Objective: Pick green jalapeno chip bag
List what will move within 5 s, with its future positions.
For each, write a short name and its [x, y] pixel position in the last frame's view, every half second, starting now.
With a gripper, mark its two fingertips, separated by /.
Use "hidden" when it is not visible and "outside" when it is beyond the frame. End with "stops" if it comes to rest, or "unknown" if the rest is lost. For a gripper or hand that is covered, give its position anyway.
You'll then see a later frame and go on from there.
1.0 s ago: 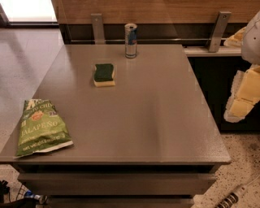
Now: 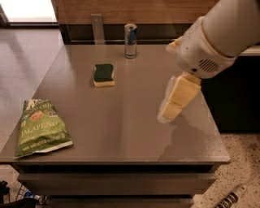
green jalapeno chip bag: [42, 128] [42, 128] [42, 128] [42, 128] [42, 128] [42, 128] [41, 127] [37, 124] [34, 121] [37, 118] [45, 108]
robot gripper: [163, 120]/[167, 48] [119, 124]/[125, 53] [100, 124]/[107, 56] [89, 123]/[98, 59] [67, 124]/[78, 66] [53, 132]/[66, 76] [41, 138]/[52, 91] [38, 136]/[46, 109] [36, 133]/[40, 121] [39, 130]/[43, 119] [47, 120]/[50, 110]

